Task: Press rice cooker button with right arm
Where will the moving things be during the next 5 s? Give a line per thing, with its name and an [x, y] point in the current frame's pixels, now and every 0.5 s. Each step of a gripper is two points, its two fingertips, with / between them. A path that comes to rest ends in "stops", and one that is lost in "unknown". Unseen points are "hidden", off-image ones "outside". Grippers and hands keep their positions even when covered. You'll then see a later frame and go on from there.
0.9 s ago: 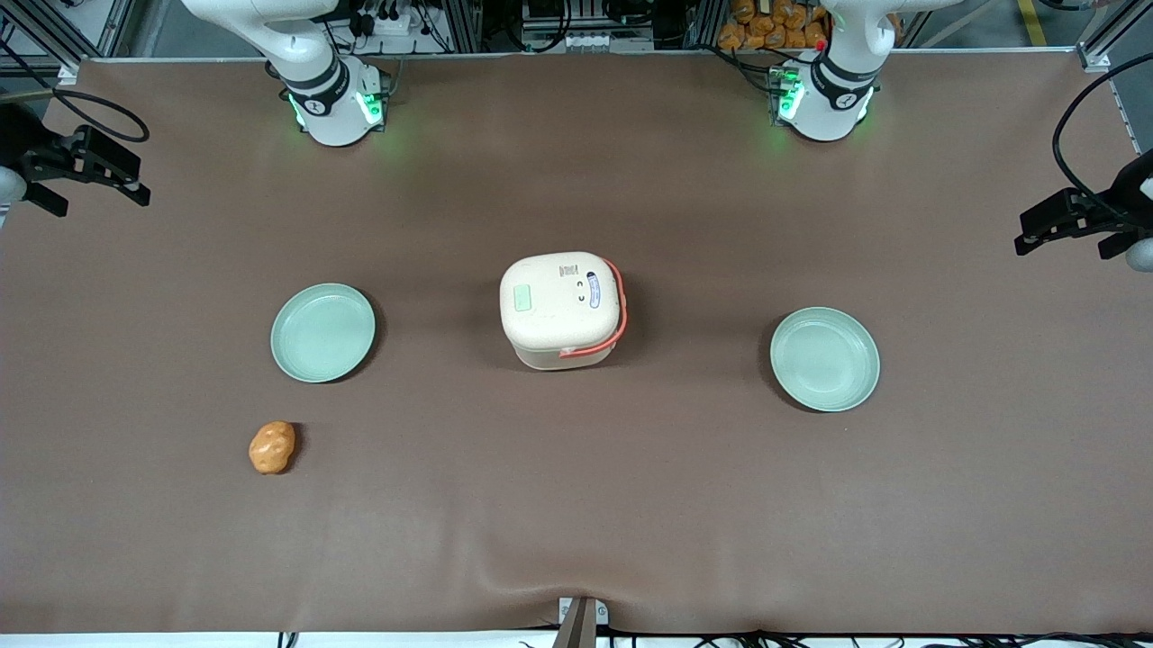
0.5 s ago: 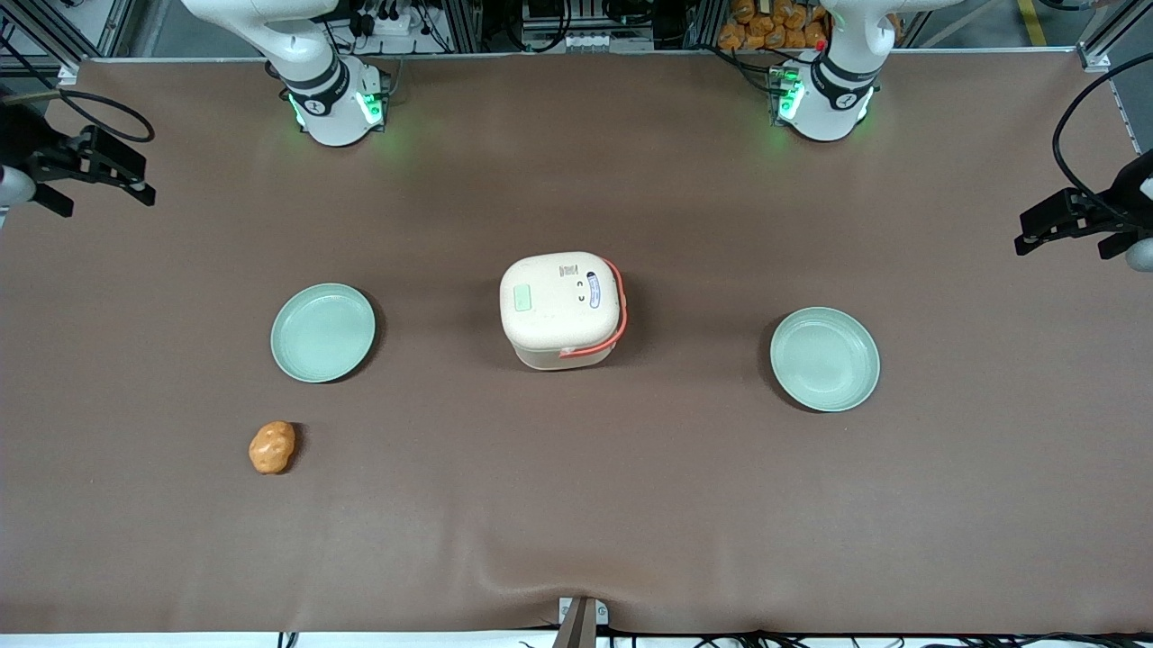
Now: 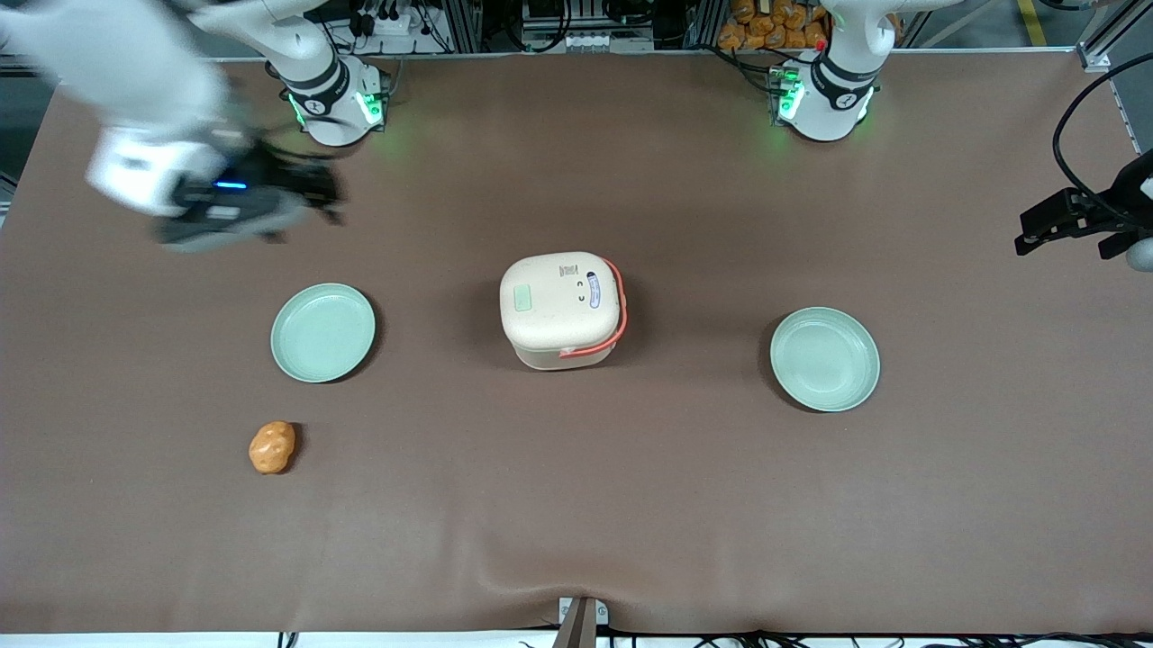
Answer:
white rice cooker lid: [560, 299] [560, 299] [560, 299] [560, 299] [560, 299] [560, 299] [560, 299] [560, 299] [564, 293] [571, 284] [607, 270]
gripper: [275, 236]/[333, 218] [477, 263]/[490, 261] [502, 298]/[506, 298] [518, 294]/[522, 294] [522, 294]/[526, 294] [522, 295]/[526, 295] [523, 296]/[527, 296] [523, 298]/[527, 298] [523, 297]/[527, 298] [523, 284]/[527, 284] [461, 251]/[488, 251]

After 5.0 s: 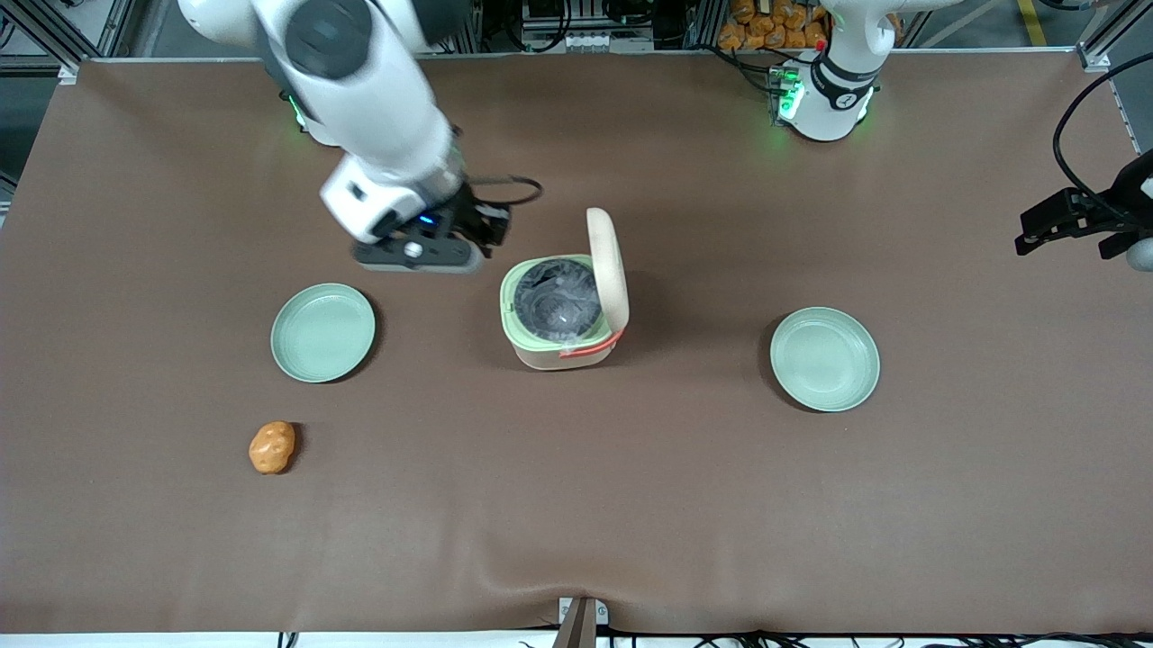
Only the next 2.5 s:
gripper: [463, 251]/[489, 252] [263, 207]/[337, 200] [131, 188]/[208, 179] [95, 181]/[167, 177] [82, 182]/[154, 178] [70, 180]/[144, 175]

